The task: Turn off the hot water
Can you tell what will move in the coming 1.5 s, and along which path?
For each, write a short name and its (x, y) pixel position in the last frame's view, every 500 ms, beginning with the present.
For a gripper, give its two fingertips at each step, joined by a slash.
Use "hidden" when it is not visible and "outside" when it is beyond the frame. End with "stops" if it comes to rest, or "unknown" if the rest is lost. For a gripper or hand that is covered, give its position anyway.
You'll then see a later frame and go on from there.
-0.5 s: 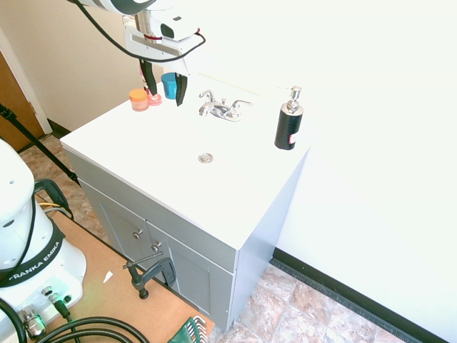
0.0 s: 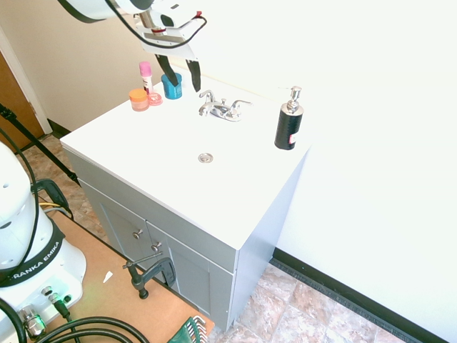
robot gripper with black fingers: (176, 86)/(198, 91) (205, 96)/(224, 97) (204, 98)/(223, 99) (198, 96)/(216, 96)

